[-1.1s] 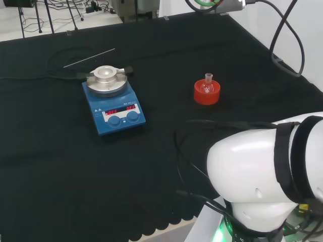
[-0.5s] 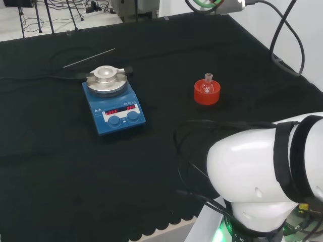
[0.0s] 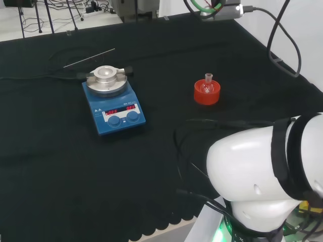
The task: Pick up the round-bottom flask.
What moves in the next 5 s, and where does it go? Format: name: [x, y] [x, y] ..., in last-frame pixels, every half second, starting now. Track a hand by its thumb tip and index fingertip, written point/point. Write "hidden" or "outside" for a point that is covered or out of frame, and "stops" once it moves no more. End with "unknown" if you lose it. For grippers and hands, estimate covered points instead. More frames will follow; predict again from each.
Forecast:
white robot hand: outside outside [186, 23]/[183, 19] [195, 36]/[192, 31] [202, 47]/[198, 42] [207, 55]/[203, 51] [207, 65]/[204, 61] [206, 77]/[203, 74] [207, 80]/[203, 77] [207, 84]/[204, 80] [206, 87]/[203, 83]

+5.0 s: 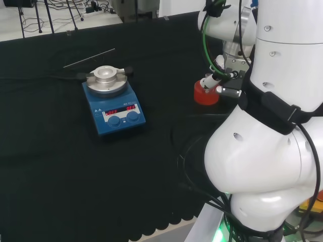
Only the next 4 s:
small glass round-bottom flask: [207, 85] [207, 85] [207, 85] [207, 85] [207, 85] [207, 85] [208, 84] [208, 80] [207, 77]
white robot hand: [206, 87]/[203, 83] [207, 87]/[204, 83] [207, 85]/[204, 81] [207, 83]/[203, 80] [207, 83]/[203, 79] [205, 84]/[201, 80] [205, 84]/[201, 80] [205, 82]/[202, 78] [204, 79]/[200, 76]

